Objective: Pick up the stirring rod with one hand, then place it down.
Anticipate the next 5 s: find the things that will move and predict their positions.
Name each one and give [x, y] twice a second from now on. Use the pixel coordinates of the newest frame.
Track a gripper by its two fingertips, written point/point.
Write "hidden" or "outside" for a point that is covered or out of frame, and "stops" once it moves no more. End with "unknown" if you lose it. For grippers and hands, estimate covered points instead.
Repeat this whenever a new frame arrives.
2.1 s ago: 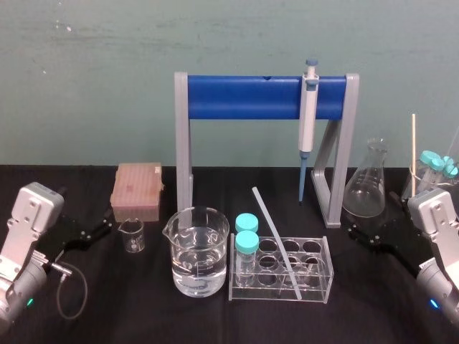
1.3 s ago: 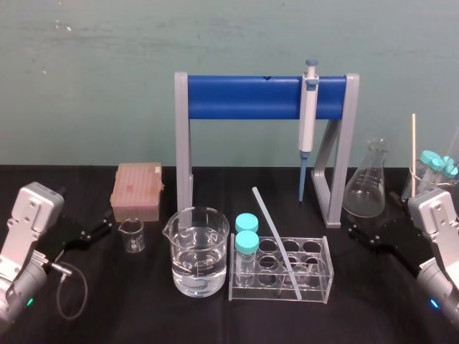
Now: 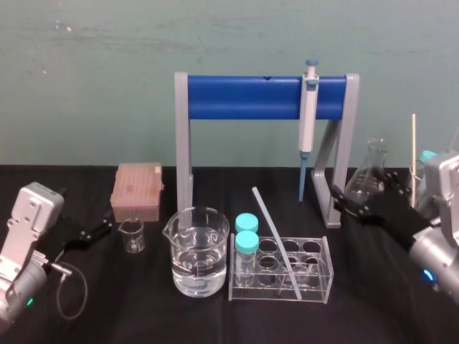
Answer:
translucent white stirring rod: [278, 243] [278, 243] [278, 243] [278, 243] [278, 243] [278, 242] [279, 241] [282, 230] [291, 204] [310, 163] [325, 129]
robot's right gripper: [332, 185]/[371, 169] [276, 166]/[309, 150] [243, 201]/[274, 181] [236, 214]/[267, 192] [237, 213]/[267, 192] [244, 207]/[260, 196] [253, 204]/[256, 201] [256, 189]/[259, 187] [274, 172]/[277, 170] [307, 99]/[310, 97] [319, 83]/[323, 81]

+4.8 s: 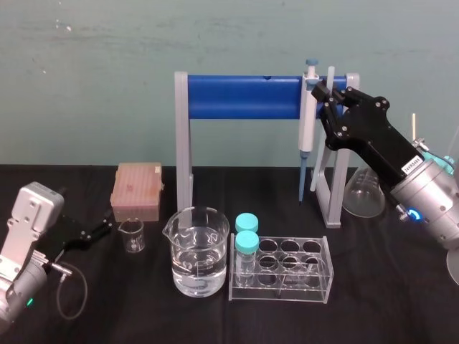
translucent white stirring rod: [323, 129] [327, 130] [326, 131] [324, 133] [322, 134] [321, 135] [320, 136] [320, 136] [313, 158] [307, 180] [300, 200]
robot's right gripper: [316, 84]/[319, 81] [320, 84]/[324, 82] [319, 86]/[323, 84] [316, 88]/[320, 86] [314, 89]/[318, 87] [313, 90]/[316, 88] [312, 90]/[316, 88] [311, 92]/[315, 90] [310, 94]/[313, 92] [294, 135]/[297, 133] [289, 158]/[292, 156]

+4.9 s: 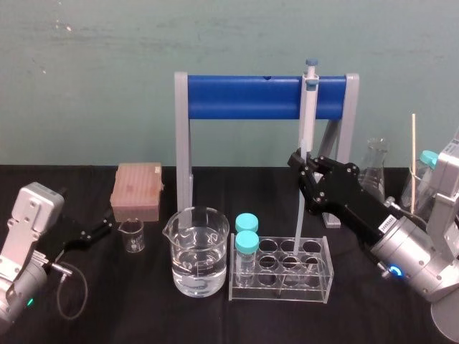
translucent white stirring rod: [301, 197] [296, 212] [291, 224] [287, 232] [286, 235] [283, 238] [280, 241] stops
robot's right gripper: [291, 154]/[294, 152] [284, 171]/[287, 169] [277, 185]/[279, 182] [273, 193]/[276, 191] [270, 197]/[272, 195] [268, 197]/[273, 193] [259, 201]/[278, 186] [277, 179]/[312, 160] [360, 169]/[404, 165] stops

